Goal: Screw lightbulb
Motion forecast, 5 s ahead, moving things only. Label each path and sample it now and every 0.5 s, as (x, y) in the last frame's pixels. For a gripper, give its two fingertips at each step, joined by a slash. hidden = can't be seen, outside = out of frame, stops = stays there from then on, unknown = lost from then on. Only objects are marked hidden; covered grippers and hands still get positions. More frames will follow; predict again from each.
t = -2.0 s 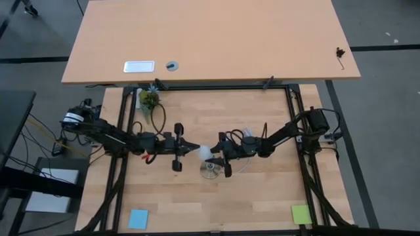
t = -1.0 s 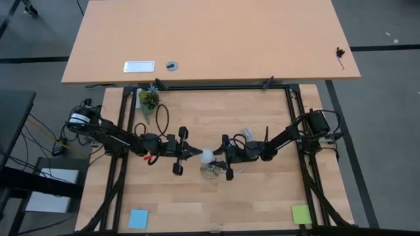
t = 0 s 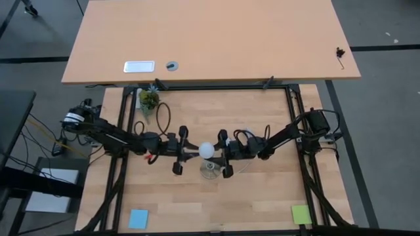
robot's right gripper: (204, 156)/(204, 149) (204, 155)/(203, 147) (200, 157)/(199, 149) (199, 157)/(199, 149) (198, 156)/(199, 145) (198, 158)/(199, 145) (205, 156)/(206, 143) (225, 150)/(226, 136) (225, 156)/(226, 140) (214, 160)/(216, 141) (209, 161)/(211, 142)

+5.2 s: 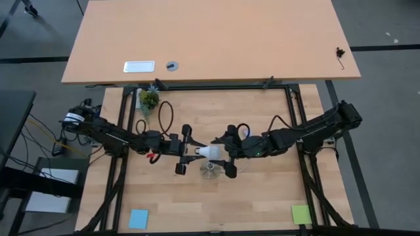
white light bulb: (209, 152) (213, 147) (220, 144) (219, 154) (214, 158) (214, 159) (214, 159) (215, 159) (215, 159) (215, 157) (215, 153)
robot's left gripper: (207, 147)/(205, 157) (207, 142)/(207, 152) (205, 149)/(205, 157) (200, 155)/(200, 163) (204, 158)/(204, 165) (208, 158)/(208, 164) (210, 156)/(210, 162) (209, 157)/(209, 163) (207, 163)/(207, 168) (209, 163)/(209, 163) (210, 159)/(210, 159)
robot's right gripper: (209, 160)/(211, 142) (212, 155)/(213, 140) (220, 151)/(221, 136) (220, 163)/(221, 149) (219, 168)/(218, 155) (217, 169)/(217, 156) (218, 169)/(217, 155) (219, 169)/(218, 155) (220, 170)/(219, 156) (220, 169)/(218, 156) (220, 161)/(218, 148)

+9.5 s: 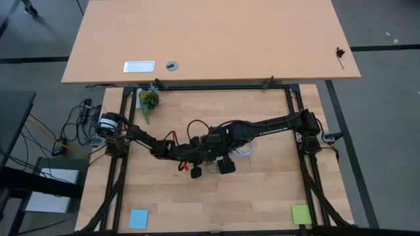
robot's left gripper: (211, 159)/(211, 159) (211, 158)/(211, 158) (211, 158)/(211, 158) (211, 158)/(211, 158) (211, 158)/(211, 158) (211, 158)/(211, 158) (211, 158)/(211, 158) (211, 158)/(211, 158) (210, 158)/(210, 158) (211, 159)/(211, 159) (215, 169)/(215, 169)

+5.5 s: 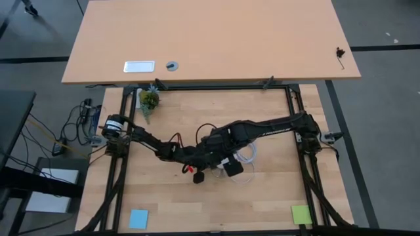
robot's right gripper: (225, 166)/(219, 151) (226, 167)/(221, 153) (224, 170)/(226, 157) (228, 166)/(224, 151) (224, 169)/(219, 154) (225, 169)/(219, 157) (221, 169)/(224, 157) (225, 171)/(219, 156) (226, 170)/(217, 158) (221, 169)/(222, 158) (224, 169)/(221, 155)

